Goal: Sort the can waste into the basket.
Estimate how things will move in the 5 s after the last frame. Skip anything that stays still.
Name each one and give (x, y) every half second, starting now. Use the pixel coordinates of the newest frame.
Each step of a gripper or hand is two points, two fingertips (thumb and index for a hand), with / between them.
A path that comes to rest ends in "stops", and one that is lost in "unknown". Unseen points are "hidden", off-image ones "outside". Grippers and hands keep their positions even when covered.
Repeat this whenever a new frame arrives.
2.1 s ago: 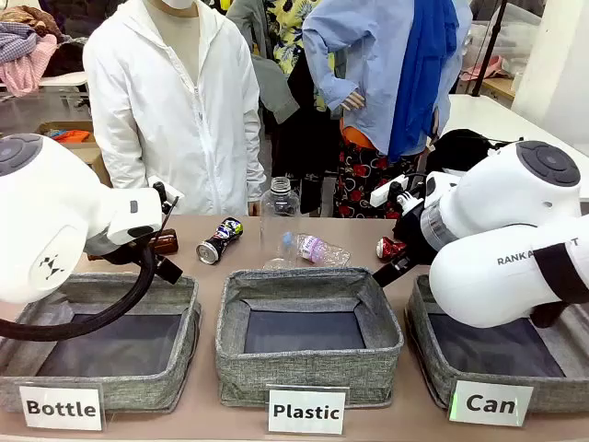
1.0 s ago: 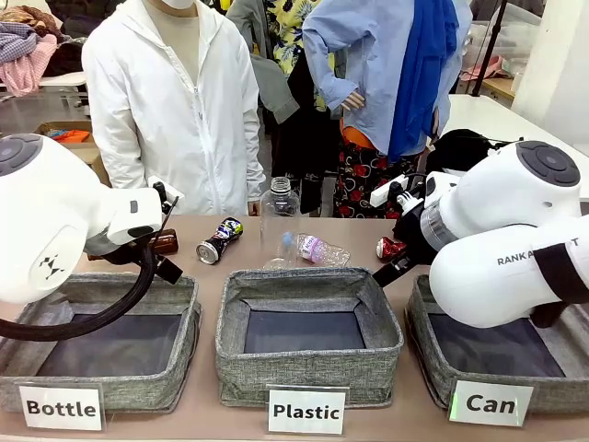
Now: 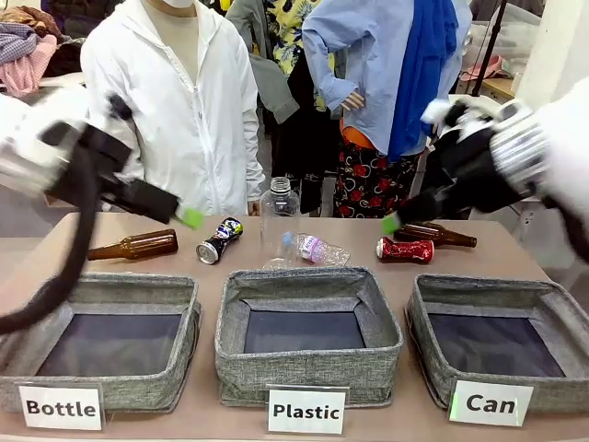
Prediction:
brown glass bottle: (433, 234) (433, 234) (433, 234) (433, 234) (433, 234) (432, 232) (408, 217) (301, 165) (209, 172) (149, 254) (128, 332)
hand on the left: outside outside outside outside outside outside outside (234, 178)/(234, 190) (212, 158)/(210, 185) (152, 235)/(134, 267) (129, 287)/(105, 318)
hand on the right: (250, 215)/(256, 218) (252, 215)/(257, 219) (253, 215)/(259, 219) outside (350, 213)/(364, 212) (399, 219)/(420, 214) (373, 216)/(393, 205) (283, 169)/(297, 175) (229, 156)/(234, 175) (230, 183)/(235, 192) (236, 194)/(245, 197)
robot's left gripper: (192, 218)/(168, 215) (7, 162)/(16, 192) outside outside outside outside outside outside outside outside outside
robot's right gripper: (421, 218)/(388, 220) (516, 221)/(514, 179) (570, 228)/(577, 179) (559, 232)/(563, 182) (560, 234)/(564, 185) (512, 221)/(478, 199) (535, 220)/(497, 208) outside outside/(582, 248) (489, 216)/(458, 214) (448, 219)/(418, 230)

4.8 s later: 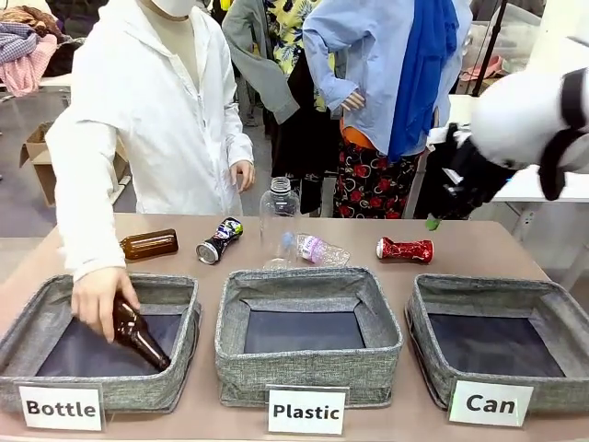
brown glass bottle: (133, 331) (121, 333) (109, 340) (85, 354) (77, 356) stops
crushed red can: (405, 250) (405, 250) (405, 250) (405, 250) (405, 250) (405, 250) (407, 250) (419, 222) (463, 220) (496, 248) (524, 280)
small plastic bottle with blue cap: (317, 250) (317, 250) (317, 250) (317, 250) (317, 250) (317, 250) (317, 250) (317, 251) (307, 167) (297, 214) (288, 299)
hand on the left: (138, 308)/(110, 340) (134, 246)/(119, 271) (194, 167)/(193, 174) (198, 172)/(198, 180) (201, 173)/(202, 180) (226, 180)/(231, 184) (287, 211)/(304, 208) (301, 248)/(329, 238) (297, 176)/(315, 153) (297, 214)/(299, 204) (299, 287)/(283, 296)
hand on the right: (234, 183)/(241, 191) (239, 206)/(248, 206) (243, 213)/(248, 217) (246, 215)/(252, 218) (247, 215)/(253, 218) (252, 215)/(258, 218) outside outside outside outside outside
robot's left gripper: outside outside outside (1, 206)/(32, 256) outside/(27, 252) stops
robot's right gripper: (459, 218)/(428, 226) (444, 221)/(414, 231) (424, 220)/(404, 236) (393, 223)/(393, 245) (403, 236)/(407, 257) (399, 252)/(400, 264) (400, 257)/(400, 263) (406, 242)/(406, 243) (445, 228)/(445, 228) (493, 295)/(493, 295) (507, 288)/(526, 315)

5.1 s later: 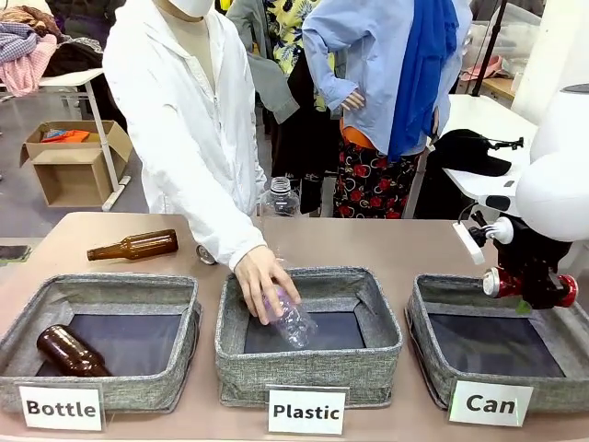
crushed red can: (530, 286) (511, 308) (491, 330) stops
small plastic bottle with blue cap: (286, 316) (291, 326) (296, 335) (296, 335) (296, 335) (296, 335) (296, 335) (294, 336) (293, 336) (293, 353) (293, 351)
large clear plastic bottle: (280, 227) (280, 227) (280, 227) (280, 227) (280, 227) (280, 227) (283, 238) (293, 266) (302, 295) (299, 317) (299, 320)
hand on the left: (299, 301)/(280, 314) (248, 242)/(240, 251) (196, 182)/(200, 189) (193, 184)/(196, 190) (201, 179)/(205, 184) (239, 180)/(251, 174) (273, 208)/(289, 195) (266, 239)/(275, 244) (260, 270)/(260, 292) (238, 218)/(239, 230) (194, 182)/(192, 191)
hand on the right: outside outside (248, 216)/(255, 220) (248, 216)/(255, 220) (249, 217)/(256, 220) (251, 217)/(258, 221) outside outside (261, 215)/(267, 219) (261, 215)/(267, 219) (248, 216)/(256, 220)
robot's left gripper: outside/(27, 251) outside/(27, 251) outside/(27, 251) outside/(27, 251) outside/(27, 251) outside/(27, 251) outside/(27, 251) outside/(28, 250) (53, 155)/(55, 204) outside outside
robot's right gripper: (510, 296)/(520, 311) (503, 283)/(526, 315) (476, 255)/(475, 280) (466, 220)/(457, 209) (469, 198)/(470, 166) (466, 206)/(464, 178) stops

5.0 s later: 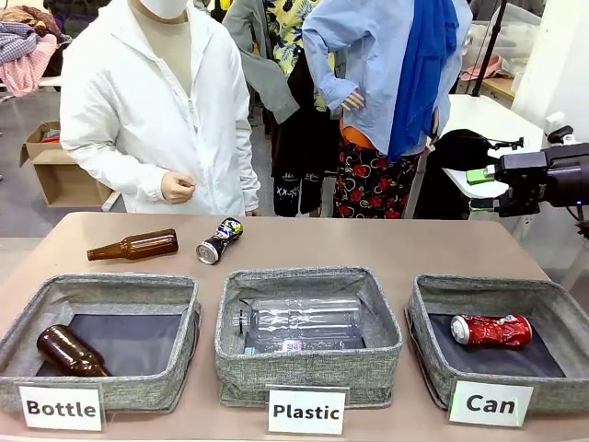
brown glass bottle: (135, 246) (135, 246) (135, 246) (135, 246) (135, 241) (136, 229) (132, 295) (129, 335) stops
hand on the left: (194, 182)/(192, 191) (188, 182)/(186, 191) outside outside (151, 244)/(141, 257) (147, 212)/(142, 241) (153, 265)/(138, 293) (157, 296)/(135, 324) outside outside outside
robot's left gripper: outside (95, 185)/(73, 219) (164, 225)/(124, 222) (193, 227)/(156, 216) (169, 194)/(133, 193) outside outside outside outside (9, 156)/outside (154, 186)/(121, 193)

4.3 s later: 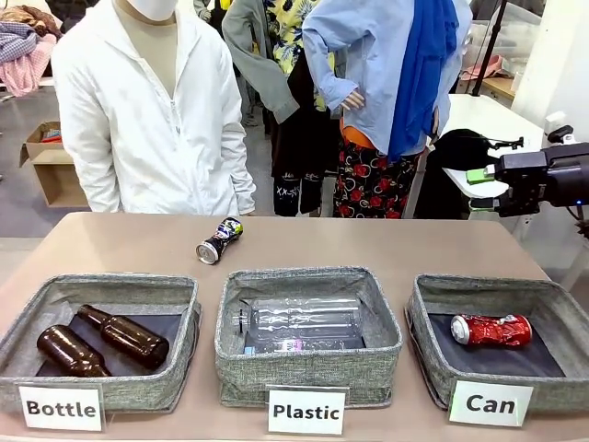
crushed black can: (220, 240) (220, 240) (220, 240) (220, 240) (220, 240) (220, 241) (214, 241) (196, 240) (210, 236) (269, 228) (329, 219)
robot's left gripper: outside (111, 168)/(81, 184) (194, 211)/(161, 211) (224, 230)/(192, 227) (233, 241)/(202, 237) (227, 249)/(218, 247) (227, 248)/(215, 245) (213, 223)/(199, 218) (164, 281)/(161, 267) (167, 282)/(164, 268) (311, 241)/(306, 225)
robot's right gripper: (468, 206)/(466, 178) (468, 206)/(466, 178) (468, 206)/(466, 178) (468, 206)/(466, 178) (468, 206)/(466, 178) (468, 206)/(466, 178) (468, 206)/(466, 178) (468, 206)/(466, 178) (469, 206)/(466, 178) (469, 206)/(466, 178) (541, 240)/(532, 216)

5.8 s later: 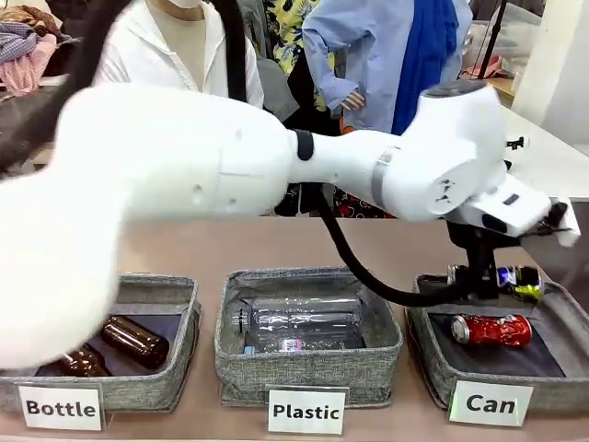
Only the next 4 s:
crushed red can: (491, 330) (492, 333) (497, 338) (503, 343) stops
crushed black can: (495, 282) (476, 305) (472, 313) (472, 317) stops
robot's left gripper: (490, 299)/(488, 283) (483, 304)/(481, 273) (486, 305)/(484, 269) (474, 291)/(479, 258) (391, 268)/(392, 231) (264, 244)/(246, 217) (177, 181)/(164, 198) (107, 147)/(115, 185) (118, 137)/(122, 176)
robot's right gripper: outside outside outside outside (555, 228)/(546, 211) (474, 224)/(467, 208) (389, 216)/(388, 185) (429, 219)/(421, 183) (419, 220)/(413, 182)

